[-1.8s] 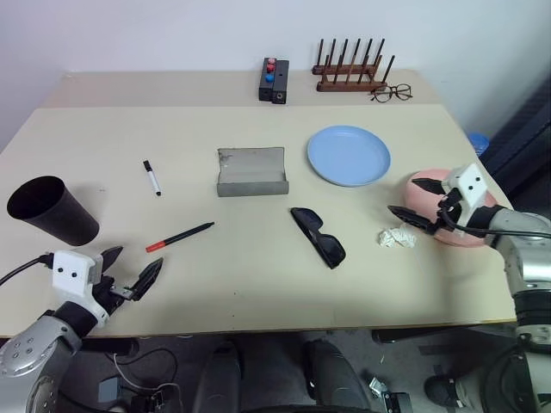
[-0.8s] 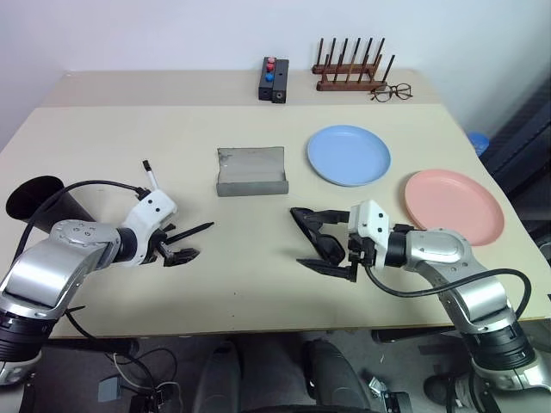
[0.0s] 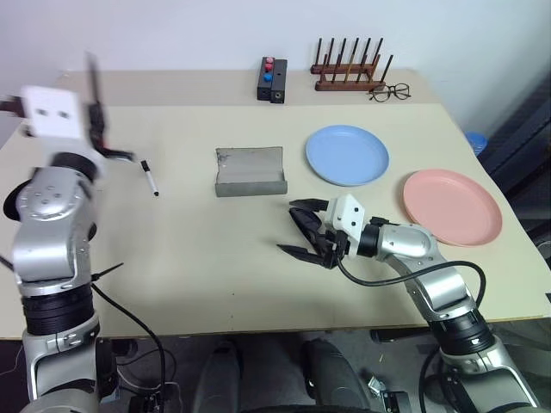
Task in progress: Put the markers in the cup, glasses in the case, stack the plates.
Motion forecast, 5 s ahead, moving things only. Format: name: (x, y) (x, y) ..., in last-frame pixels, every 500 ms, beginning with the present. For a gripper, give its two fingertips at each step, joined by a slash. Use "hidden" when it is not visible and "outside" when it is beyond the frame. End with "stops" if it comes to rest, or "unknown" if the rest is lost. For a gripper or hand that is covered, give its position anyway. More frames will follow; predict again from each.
black marker with red cap: (96, 102) (10, 145) (12, 159) hidden hidden hidden hidden hidden hidden hidden hidden
white marker with black cap: (152, 177) (159, 175) (160, 175) (160, 175) (155, 176) (152, 177) hidden hidden (150, 106) hidden hidden
left gripper: (92, 105)/(99, 103) (7, 138)/(9, 139) (9, 153)/(14, 153) (2, 171)/(30, 153) (61, 161)/(110, 145) (115, 168)/(156, 163) (134, 173)/(154, 170) (147, 153)/(155, 151) (90, 123)/(95, 120) (0, 138)/(0, 137) (6, 163)/(9, 162)
right gripper: (289, 203)/(276, 245) (259, 181)/(241, 225) (252, 179)/(233, 223) (251, 181)/(232, 224) (251, 181)/(232, 224) (251, 180)/(232, 222) (254, 183)/(235, 224) (264, 186)/(244, 225) (268, 186)/(248, 224) (257, 181)/(238, 225) (257, 182)/(238, 226)

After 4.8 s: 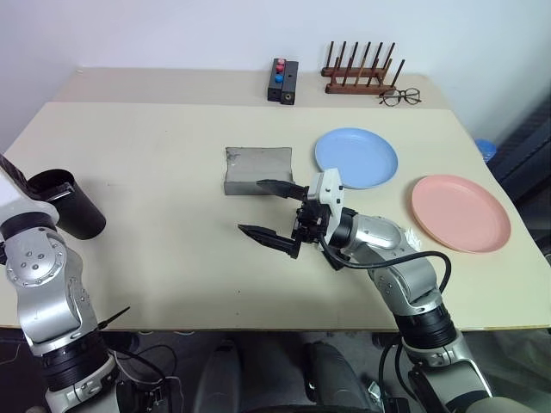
gray glasses case: (259, 171) (259, 171) (259, 171) (254, 171) (254, 171) (248, 192) (240, 217) (232, 243) stops
left gripper: (0, 155)/(1, 154) (12, 175)/(21, 172) (0, 184)/(45, 163) (157, 122)/(206, 138) (235, 170)/(251, 200) (235, 200)/(242, 230) (227, 228)/(230, 257) (220, 256)/(219, 284) (219, 238)/(226, 262) (216, 231)/(229, 254) (216, 231)/(229, 253)
right gripper: (257, 182)/(238, 226) (257, 182)/(238, 225) (257, 181)/(238, 224) (257, 181)/(238, 224) (297, 209)/(288, 250) (307, 213)/(299, 252) (318, 214)/(309, 252) (329, 214)/(319, 251) (325, 213)/(310, 247) (321, 209)/(303, 241) (322, 209)/(304, 242)

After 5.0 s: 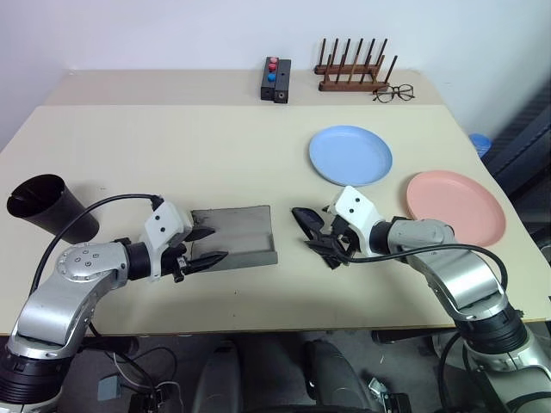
black sunglasses: (319, 237) (319, 237) (319, 237) (319, 237) (319, 237) (318, 236) (311, 228) (307, 224) stops
right gripper: (322, 209)/(304, 242) (324, 212)/(306, 241) (329, 216)/(308, 241) (340, 217)/(323, 249) (344, 221)/(335, 260) (341, 226)/(335, 266) (329, 215)/(322, 255) (316, 213)/(310, 254) (308, 206)/(304, 248) (306, 185)/(309, 221) (295, 206)/(305, 224)

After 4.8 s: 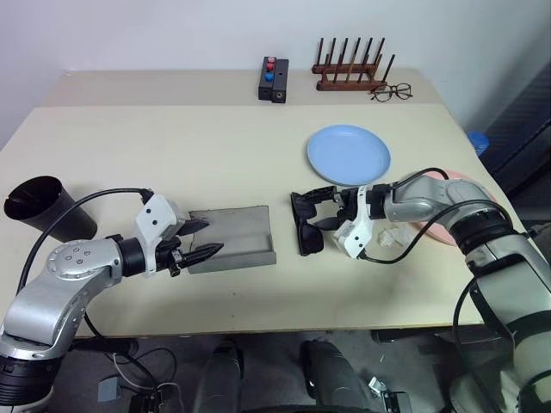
black sunglasses: (307, 224) (302, 227) (304, 215) (252, 214) (268, 196) (299, 162) (313, 138) (321, 130) (276, 199) (298, 215) (312, 225)
left gripper: (209, 224)/(224, 244) (208, 223)/(224, 244) (205, 219)/(220, 239) (170, 182)/(190, 200) (165, 175)/(186, 193) (173, 178)/(194, 195) (180, 181)/(201, 198) (181, 181)/(201, 198) (177, 178)/(197, 196) (178, 180)/(198, 197) (182, 182)/(202, 200)
right gripper: (295, 200)/(310, 225) (295, 215)/(298, 224) (301, 207)/(302, 212) (253, 205)/(254, 210) (268, 186)/(269, 192) (300, 151)/(300, 157) (314, 129)/(313, 134) (325, 121)/(324, 127) (278, 187)/(279, 193) (297, 195)/(300, 212) (312, 191)/(317, 216)

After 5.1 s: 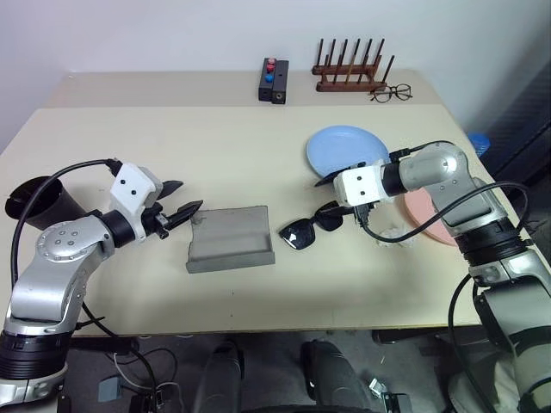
black sunglasses: (312, 225) (312, 225) (308, 224) (311, 220) (291, 209) (304, 210) (333, 212) stops
left gripper: (183, 182)/(203, 200) (195, 196)/(213, 215) (213, 215)/(229, 235) (211, 218)/(227, 237) (184, 188)/(204, 206) (179, 178)/(200, 195) (187, 181)/(207, 199) (191, 183)/(211, 200) (195, 186)/(215, 204) (198, 188)/(217, 206) (199, 192)/(218, 210)
right gripper: (314, 186)/(319, 213) (303, 206)/(310, 228) (301, 209)/(308, 230) (309, 213)/(311, 218) (293, 200)/(294, 205) (305, 201)/(306, 207) (333, 176)/(326, 184) (337, 105)/(313, 120) (328, 178)/(320, 203) (330, 196)/(325, 221) (333, 202)/(331, 214)

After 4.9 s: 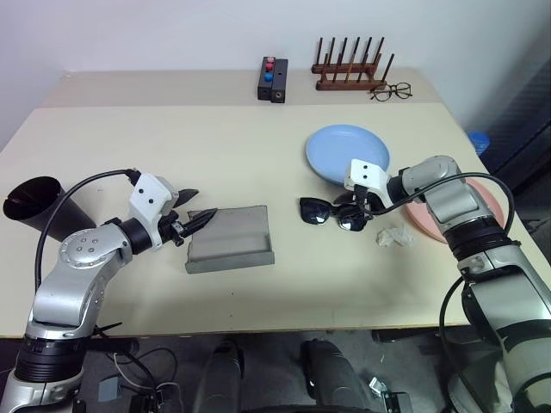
gray glasses case: (232, 239) (232, 239) (232, 239) (232, 239) (238, 239) (241, 240) (241, 240) (240, 246) (236, 260) stops
black sunglasses: (333, 213) (331, 214) (285, 204) (234, 231) (236, 239) (241, 242) (242, 243) (242, 243) hidden hidden hidden
left gripper: (199, 191)/(218, 208) (200, 198)/(218, 215) (172, 179)/(194, 196) (176, 177)/(196, 195) (176, 178)/(197, 195) (182, 178)/(202, 196) (220, 190)/(228, 198) (238, 212)/(242, 216) (236, 241)/(239, 245) (233, 232)/(236, 236) (231, 220)/(234, 224)
right gripper: (333, 201)/(331, 214) (331, 206)/(330, 212) (286, 194)/(285, 199) (236, 220)/(236, 225) (238, 227)/(238, 233) (240, 209)/(240, 242) (276, 212)/(276, 252) (308, 208)/(306, 248) (326, 189)/(319, 226) (340, 178)/(334, 198) (347, 172)/(344, 181)

